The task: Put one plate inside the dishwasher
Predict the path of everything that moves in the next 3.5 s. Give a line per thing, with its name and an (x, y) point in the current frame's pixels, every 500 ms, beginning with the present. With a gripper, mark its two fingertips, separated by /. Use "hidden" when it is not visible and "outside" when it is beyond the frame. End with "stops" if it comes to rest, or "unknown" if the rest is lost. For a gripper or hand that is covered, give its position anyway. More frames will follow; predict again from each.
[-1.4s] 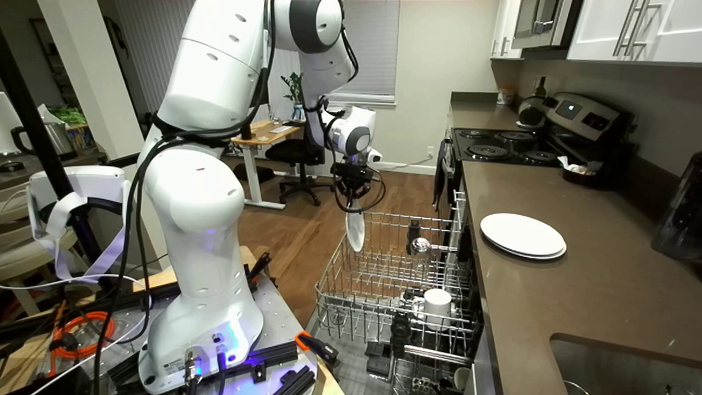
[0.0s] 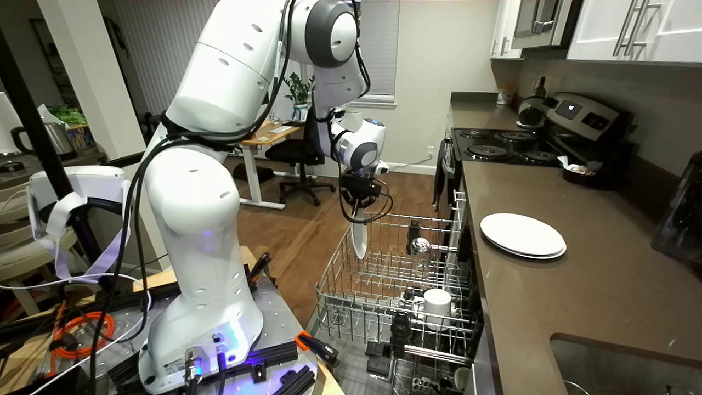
small white plate: (360, 233) (362, 237) (363, 241) (364, 244) stops
gripper: (355, 215)/(354, 214) (358, 219)/(357, 219) (360, 222)/(359, 222) (362, 227)/(361, 227) (362, 229)/(361, 229) (360, 233)/(354, 230) (361, 230)/(348, 225) (357, 220)/(344, 216)

